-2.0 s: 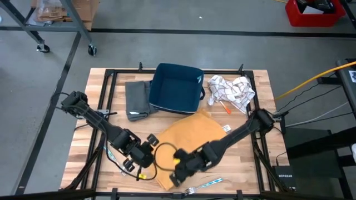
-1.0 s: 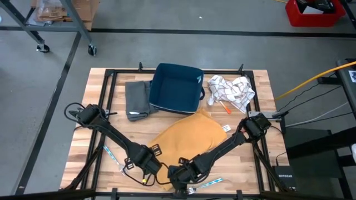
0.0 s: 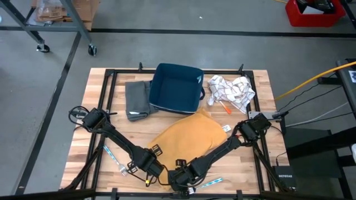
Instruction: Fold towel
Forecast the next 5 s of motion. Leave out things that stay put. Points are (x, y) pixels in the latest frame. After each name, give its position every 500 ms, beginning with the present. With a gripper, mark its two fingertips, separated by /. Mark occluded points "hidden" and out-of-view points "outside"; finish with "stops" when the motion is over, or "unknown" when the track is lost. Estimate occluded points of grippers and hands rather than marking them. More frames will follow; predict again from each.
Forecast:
yellow towel: (184, 147) (184, 147) (181, 152) (187, 150) (192, 146) (197, 142) (201, 139) (202, 137) (202, 136) stops
robot's left gripper: (150, 156)/(145, 160) (149, 158)/(149, 159) (146, 161)/(146, 161) (155, 161)/(155, 161) (169, 152)/(169, 152) (179, 139)/(179, 139) (181, 137)/(181, 137) (182, 135)/(182, 136) (189, 132)/(189, 133) (192, 122)/(191, 124) (196, 116)/(196, 122)
robot's right gripper: (176, 186)/(176, 179) (175, 184)/(175, 183) (171, 187)/(171, 186) (182, 177)/(182, 176) (193, 168)/(193, 168) (200, 161)/(200, 161) (201, 159)/(204, 158) (200, 159)/(204, 157) (208, 163)/(209, 163) (210, 166)/(211, 165) (200, 165)/(201, 165)

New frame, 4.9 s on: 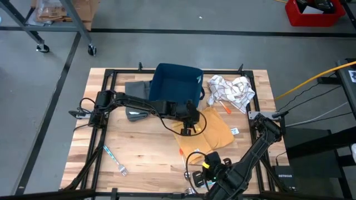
yellow towel: (203, 134) (203, 134) (202, 134) (197, 139) (191, 145) (188, 146) (186, 144) (184, 142) stops
orange-handled spoon: (185, 164) (185, 164) (185, 164) (181, 169) (176, 174) (175, 177) stops
robot's left gripper: (197, 116)/(197, 122) (181, 125)/(180, 131) (182, 127)/(180, 132) (172, 144)/(170, 148) (166, 158)/(164, 162) (161, 152)/(159, 155) (157, 156)/(154, 159) (166, 159)/(163, 163) (168, 161)/(166, 164) (165, 161)/(163, 165) (165, 162)/(161, 168)
robot's right gripper: (203, 166)/(204, 166) (197, 161)/(198, 161) (192, 159)/(193, 159) (198, 162)/(199, 162) (199, 158)/(200, 158) (193, 170)/(193, 170) (182, 181)/(183, 180) (192, 169)/(192, 169) (200, 158)/(201, 157) (194, 173)/(194, 173) (189, 178)/(194, 174)

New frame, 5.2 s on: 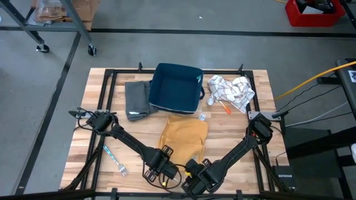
yellow towel: (182, 142) (182, 142) (182, 143) (181, 143) (180, 159) (179, 170) (178, 173) (178, 170) (177, 167) (177, 164) (177, 162)
robot's left gripper: (164, 161)/(160, 168) (165, 160)/(161, 166) (163, 162)/(163, 163) (161, 162)/(160, 163) (156, 176)/(156, 176) (156, 188)/(156, 188) (163, 173)/(163, 174) (165, 159)/(165, 160) (167, 148)/(166, 152) (167, 144)/(167, 146) (161, 141)/(161, 143)
robot's right gripper: (188, 178)/(194, 172) (190, 175)/(194, 171) (193, 171)/(193, 171) (192, 174)/(192, 174) (189, 190)/(189, 190) outside (200, 183)/(200, 183) (203, 172)/(204, 171) (201, 167)/(206, 163) (200, 172)/(204, 169) (197, 175)/(202, 172)

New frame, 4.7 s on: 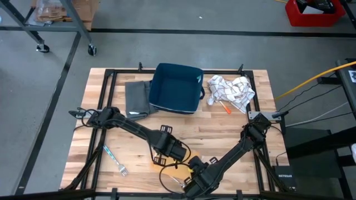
yellow towel: (177, 163) (176, 162) (173, 159) (170, 158) (169, 158) (169, 157) (169, 156) (169, 156) (164, 153) (153, 148) (146, 145)
robot's left gripper: (165, 143)/(164, 145) (158, 148)/(157, 149) (143, 162)/(143, 163) (121, 179)/(121, 181) (126, 176)/(126, 177) (136, 174)/(136, 175) (150, 169)/(150, 171) (169, 156)/(169, 157) (177, 153)/(177, 154) (160, 141)/(160, 142) (155, 147)/(155, 148)
robot's right gripper: (199, 173)/(203, 169) (193, 180)/(196, 176) (181, 172)/(184, 168) (160, 156)/(164, 153) (143, 138)/(147, 136) (145, 159)/(147, 156) (146, 140)/(148, 136) (159, 130)/(161, 126) (170, 126)/(173, 122) (175, 125)/(178, 121) (176, 112)/(180, 109)

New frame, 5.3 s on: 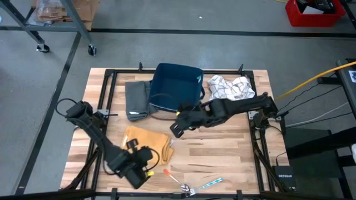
robot's left gripper: (147, 157)/(148, 158) (136, 162)/(136, 162) (139, 159)/(139, 159) (136, 151)/(136, 151) (135, 139)/(135, 139) (138, 144)/(138, 144) (130, 153)/(131, 153) (131, 153)/(131, 153) (131, 153)/(131, 153) (129, 157)/(129, 157) (133, 154)/(133, 154)
robot's right gripper: (176, 120)/(180, 116) (170, 133)/(174, 130) (166, 138)/(170, 136) (164, 144)/(168, 143) (161, 156)/(165, 156) (151, 162)/(154, 162) (146, 138)/(149, 138) (154, 120)/(158, 121) (163, 122)/(167, 123) (163, 130)/(167, 130) (165, 139)/(169, 139)

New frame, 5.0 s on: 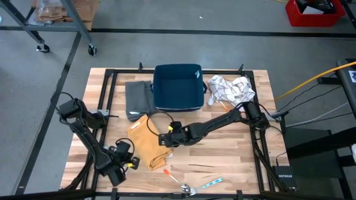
yellow towel: (149, 142) (148, 142) (146, 143) (142, 140) (139, 134) (136, 125) (131, 106) (129, 93) (133, 96) (135, 102) (135, 102)
robot's left gripper: (133, 154)/(133, 154) (134, 149)/(134, 149) (136, 147)/(136, 147) (143, 145)/(143, 145) (142, 140)/(142, 140) (136, 126)/(136, 126) (130, 108)/(130, 108) (127, 93)/(127, 93) (129, 92)/(129, 92) (132, 94)/(132, 94) (132, 96)/(135, 96)
robot's right gripper: (165, 139)/(169, 139) (161, 143)/(165, 143) (151, 147)/(151, 147) (146, 148)/(146, 148) (138, 144)/(138, 145) (131, 129)/(132, 129) (130, 110)/(130, 110) (130, 94)/(130, 94) (138, 91)/(138, 91) (142, 92)/(143, 92) (139, 97)/(141, 98)

